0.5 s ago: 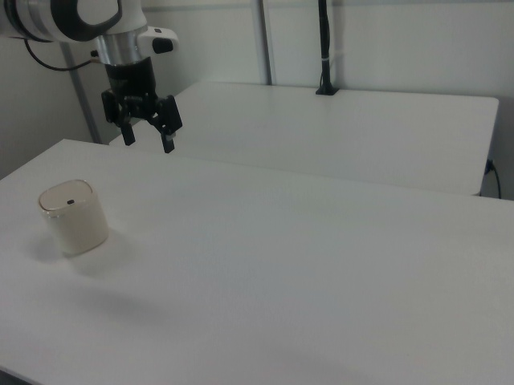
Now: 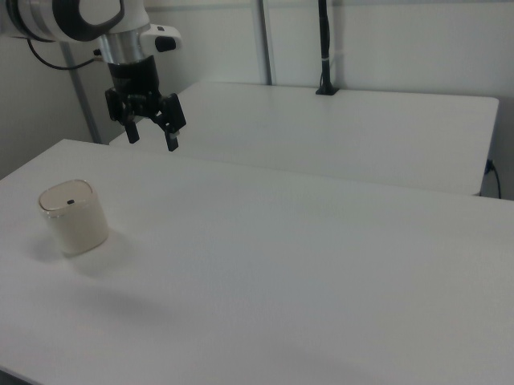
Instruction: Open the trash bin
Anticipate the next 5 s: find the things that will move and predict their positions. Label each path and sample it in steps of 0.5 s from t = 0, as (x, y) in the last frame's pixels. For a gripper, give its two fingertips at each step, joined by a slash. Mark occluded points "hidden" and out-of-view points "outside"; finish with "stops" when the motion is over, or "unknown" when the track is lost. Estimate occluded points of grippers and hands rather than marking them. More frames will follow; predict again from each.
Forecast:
cream trash bin lid: (66, 195) (66, 195) (66, 195) (66, 195) (66, 195) (66, 195) (66, 196) (66, 196) (65, 194) (62, 187) (57, 179)
gripper: (173, 149)/(137, 143) (173, 150)/(138, 143) (166, 154)/(151, 151) (159, 155)/(158, 155) (137, 155)/(137, 155) (84, 170)/(83, 170) (63, 192)/(63, 192) (72, 201)/(72, 201) (72, 199)/(72, 199) (91, 164)/(89, 164) (145, 151)/(139, 151)

